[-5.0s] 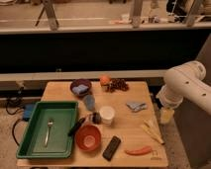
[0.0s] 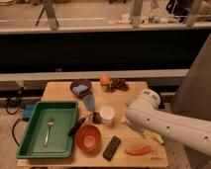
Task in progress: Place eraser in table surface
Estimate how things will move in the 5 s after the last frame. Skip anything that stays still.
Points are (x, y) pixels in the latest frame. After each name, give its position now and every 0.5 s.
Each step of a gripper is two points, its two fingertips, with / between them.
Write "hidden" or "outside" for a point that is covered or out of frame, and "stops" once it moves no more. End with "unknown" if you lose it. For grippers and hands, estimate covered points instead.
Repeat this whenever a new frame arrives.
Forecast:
robot's right gripper: (144, 137)/(121, 123) (140, 141)/(116, 129) (135, 145)/(111, 135) (131, 149)/(107, 139) (128, 150)/(105, 141) (127, 152)/(104, 142) (123, 152)/(106, 145) (117, 150)/(112, 148) (117, 145)/(114, 144) (118, 136)/(115, 135) (121, 134)/(117, 132)

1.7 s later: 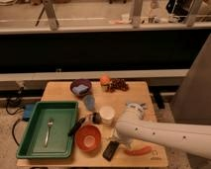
robot's right gripper: (130, 149)/(106, 140) (128, 151)/(105, 141) (127, 152)/(104, 143) (120, 151)/(108, 146) (116, 148)/(113, 146) (118, 143)/(114, 141) (119, 135)/(116, 134) (121, 135)/(117, 133) (124, 137)/(115, 132) (123, 136)/(117, 133) (125, 140)/(114, 134)

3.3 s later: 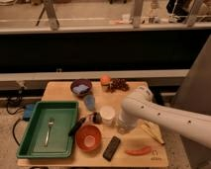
robot's right gripper: (121, 134)/(117, 132) (124, 137)/(114, 132) (123, 136)/(117, 133) (124, 138)/(116, 134) (127, 141)/(112, 134) (124, 136)/(121, 135) (127, 141)/(116, 136) (128, 143)/(117, 138) (128, 142)/(120, 138) (129, 143)/(121, 139) (130, 143)/(122, 139)

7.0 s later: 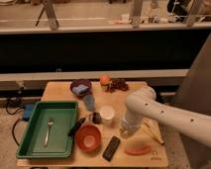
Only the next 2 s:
red chili pepper: (139, 152) (139, 152) (139, 152) (137, 151) (128, 143)
robot's right gripper: (131, 142)/(118, 136) (128, 141)/(105, 130) (128, 149)/(107, 136) (123, 151)/(108, 141) (115, 146)/(112, 144)

